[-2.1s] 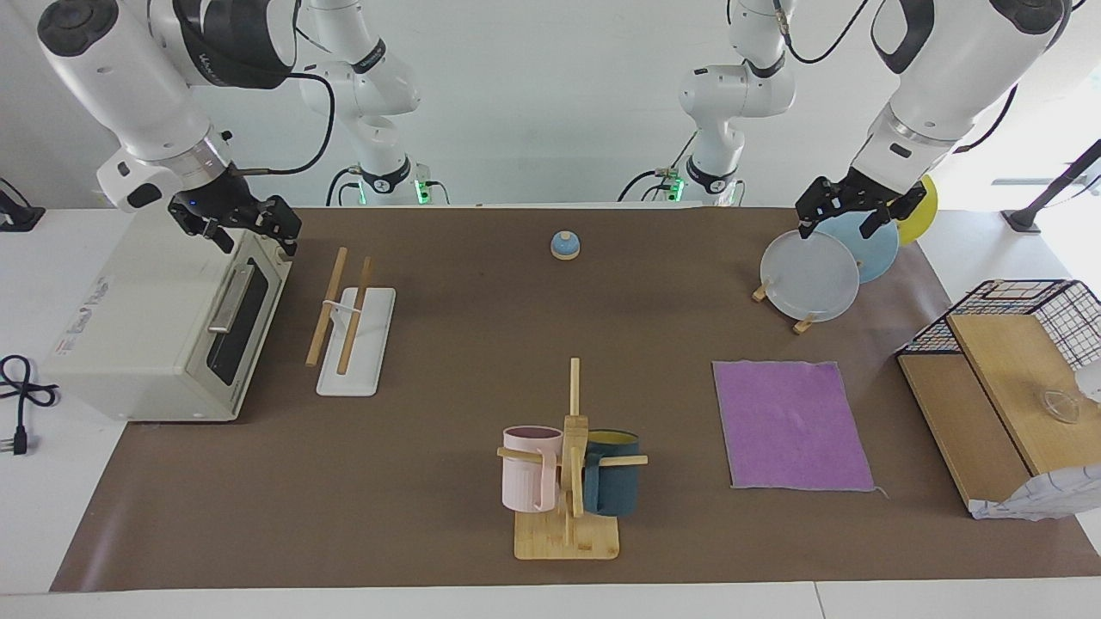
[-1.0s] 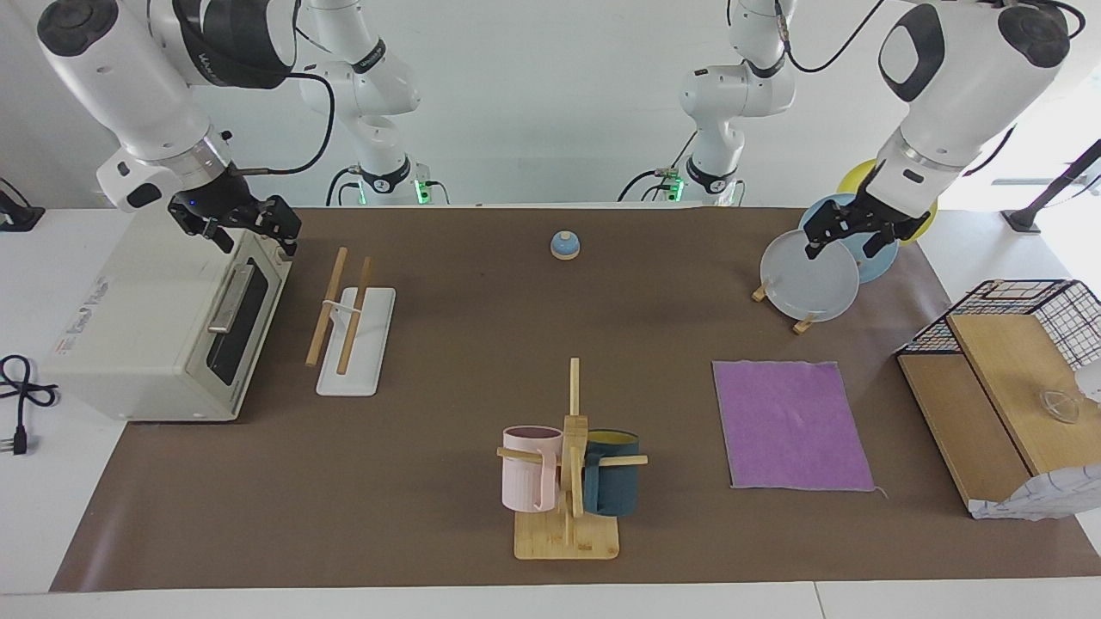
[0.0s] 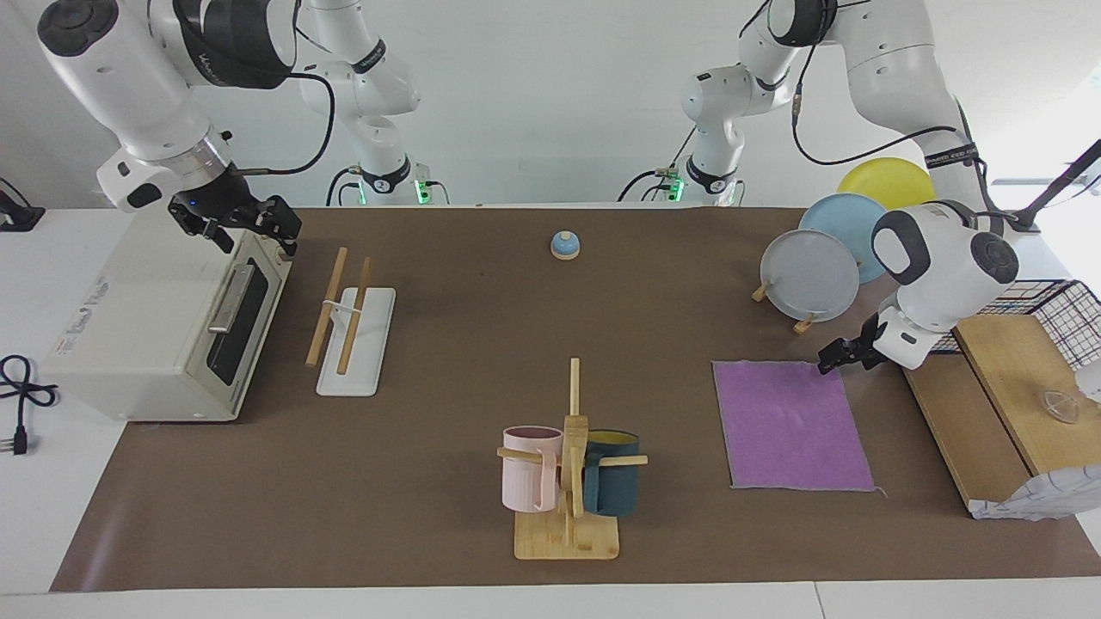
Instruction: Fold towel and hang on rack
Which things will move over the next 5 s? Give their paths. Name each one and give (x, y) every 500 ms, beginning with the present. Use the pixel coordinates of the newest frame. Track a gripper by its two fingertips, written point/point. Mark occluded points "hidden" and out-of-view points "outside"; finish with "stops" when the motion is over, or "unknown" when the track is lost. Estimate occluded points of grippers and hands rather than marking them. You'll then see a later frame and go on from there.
purple and grey towel: (790, 425) (790, 425) (790, 425) (790, 425) (790, 425) (792, 427) (787, 429) (771, 428) (754, 421) stops
robot's left gripper: (826, 372)/(867, 367) (827, 375)/(860, 370) (827, 381)/(854, 377) (833, 380)/(842, 379) (835, 380)/(836, 380) (846, 384)/(846, 384) (824, 372)/(825, 373) (750, 360)/(751, 361) (736, 352)/(737, 352) (725, 350)/(747, 354) (767, 357)/(816, 363)

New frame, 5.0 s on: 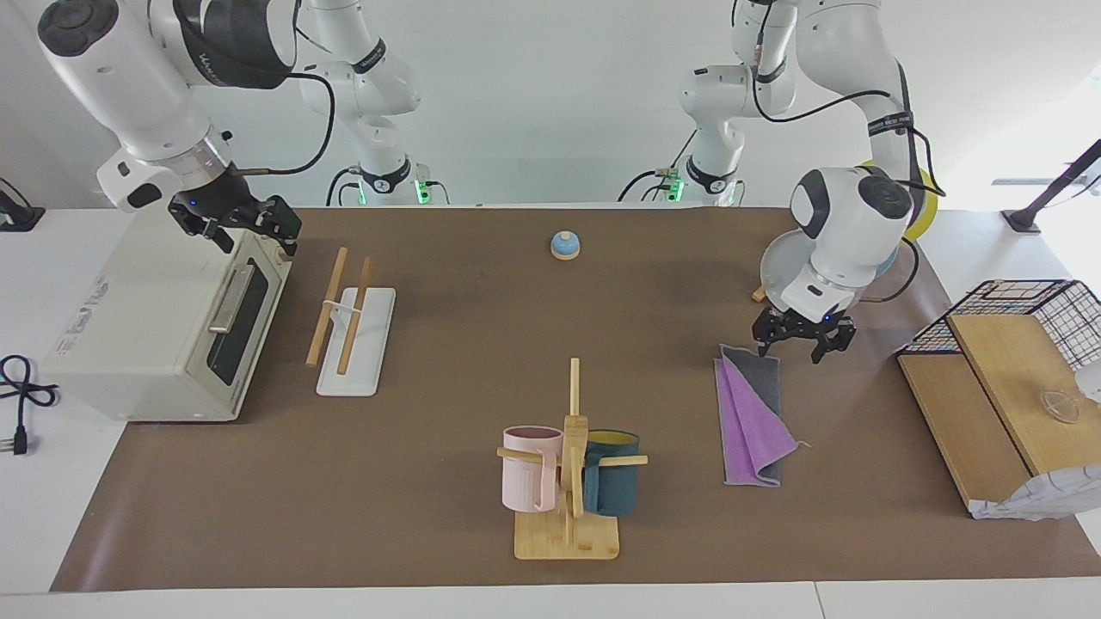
purple and grey towel: (752, 418) (752, 418) (752, 418) (752, 418) (752, 418) (753, 418) (759, 414) (769, 405) (738, 345) (704, 316) (686, 302)
robot's left gripper: (763, 356)/(813, 362) (774, 385)/(812, 394) (754, 389)/(787, 398) (755, 387)/(786, 399) (761, 389)/(783, 399) (762, 391)/(782, 399) (767, 394)/(770, 395) (770, 383)/(773, 384) (745, 332)/(747, 331) (696, 295)/(697, 293) (696, 295)/(697, 293)
robot's right gripper: (231, 249)/(290, 251) (231, 249)/(290, 251) (231, 249)/(290, 251) (231, 249)/(290, 251) (231, 249)/(290, 251) (231, 249)/(290, 251) (231, 249)/(290, 252) (262, 258)/(323, 256) (312, 258)/(367, 254) (389, 243)/(423, 254) (477, 231)/(489, 259)

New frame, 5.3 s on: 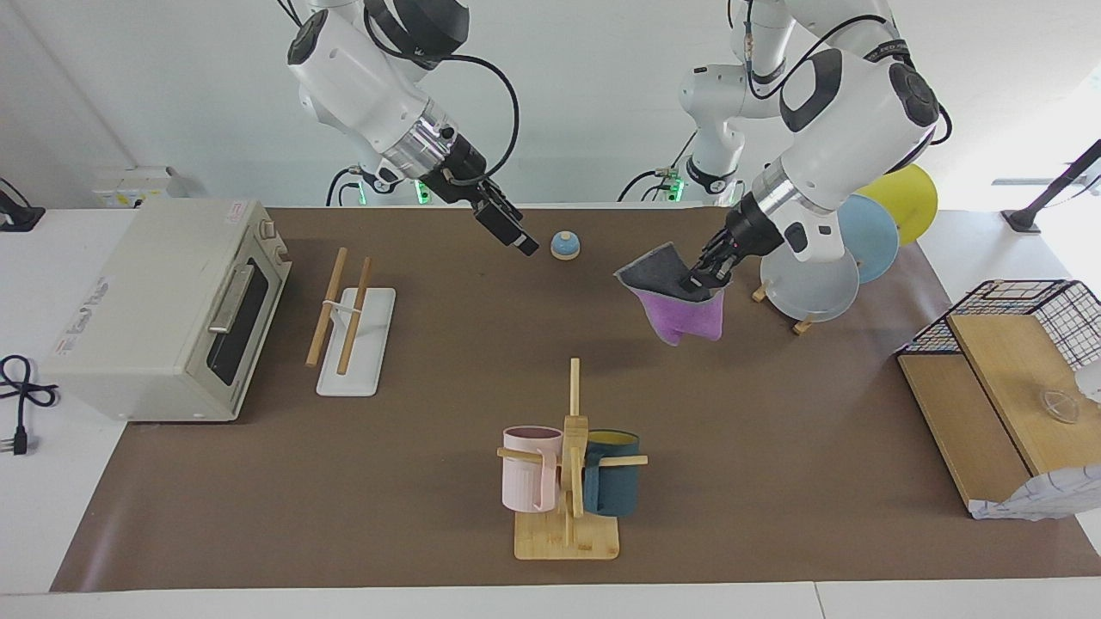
purple and grey towel: (674, 294) (672, 295) (670, 296) (668, 297) (666, 298) (664, 299) (662, 300) (661, 301) (659, 303) (658, 313) (657, 323)
robot's left gripper: (692, 293)/(694, 290) (685, 290)/(685, 287) (685, 290)/(685, 287) (680, 291)/(681, 288) (679, 291)/(680, 288) (679, 291)/(680, 288) (674, 292)/(674, 289) stops
robot's right gripper: (518, 223)/(532, 251) (514, 223)/(527, 251) (549, 217)/(560, 244) (605, 228)/(611, 256) (636, 236)/(638, 266) (639, 240)/(641, 270) (647, 255)/(649, 284) (644, 276)/(646, 291) (651, 277)/(655, 293) (653, 287)/(654, 287) (654, 286)/(654, 287)

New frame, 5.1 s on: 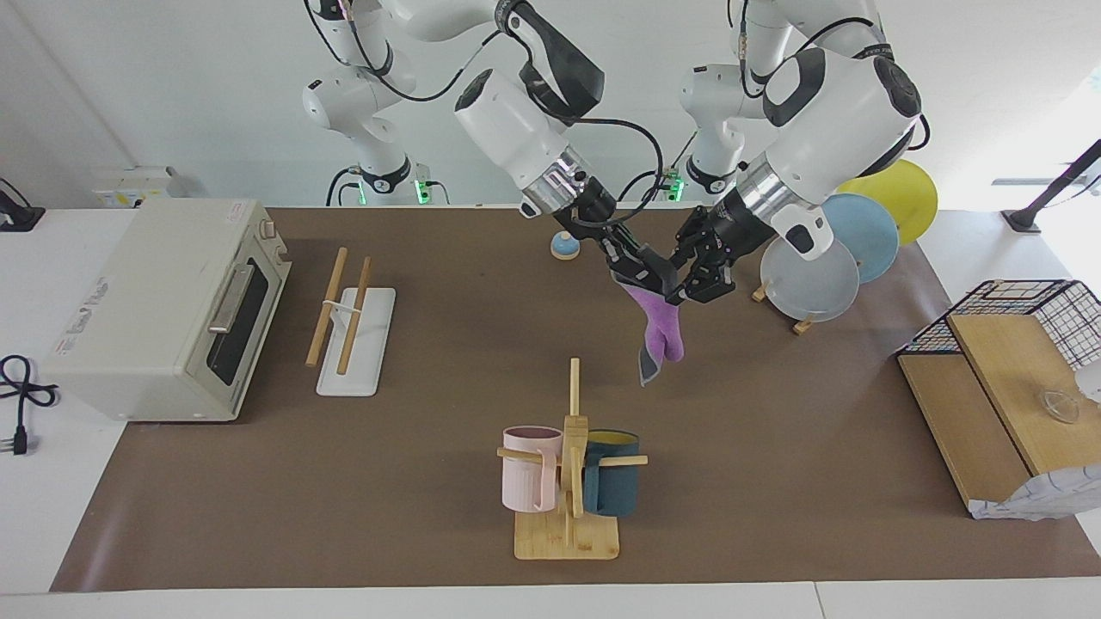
purple and grey towel: (657, 325) (606, 323) (555, 321) (507, 316) (451, 312) (406, 317) (365, 315) (340, 306) (338, 306) (340, 306) (348, 307)
robot's left gripper: (671, 302)/(666, 276) (678, 309)/(666, 262) (678, 309)/(666, 262) (677, 309)/(661, 261) (701, 283)/(681, 239) (733, 289)/(726, 248) (809, 290)/(831, 267) (811, 251)/(862, 245) (794, 219)/(850, 218) (798, 234)/(853, 233) (799, 232)/(855, 231)
robot's right gripper: (655, 285)/(655, 286) (650, 284)/(651, 284) (580, 289)/(581, 289) (507, 288)/(508, 288) (429, 288)/(430, 288) (360, 300)/(361, 300) (332, 299)/(333, 299) (294, 291)/(295, 290) (293, 290)/(294, 290) (279, 292)/(305, 287) (250, 278)/(308, 267)

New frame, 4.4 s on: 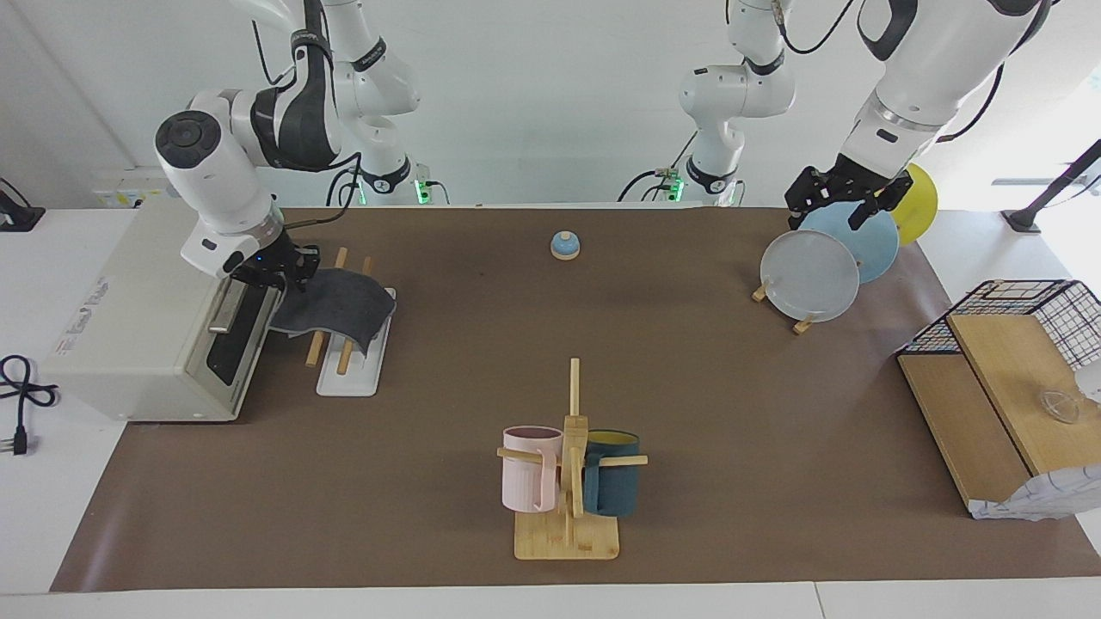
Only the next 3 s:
robot's left gripper: (796, 225)/(852, 224) (796, 237)/(852, 237) (800, 223)/(856, 222) (804, 222)/(860, 221) (807, 215)/(864, 214) (812, 204)/(870, 202) (793, 267)/(846, 265)
robot's right gripper: (287, 291)/(300, 289) (258, 286)/(312, 276) (233, 249)/(295, 243) (232, 257)/(294, 253) (227, 264)/(290, 260) (230, 258)/(293, 256) (235, 261)/(296, 258)

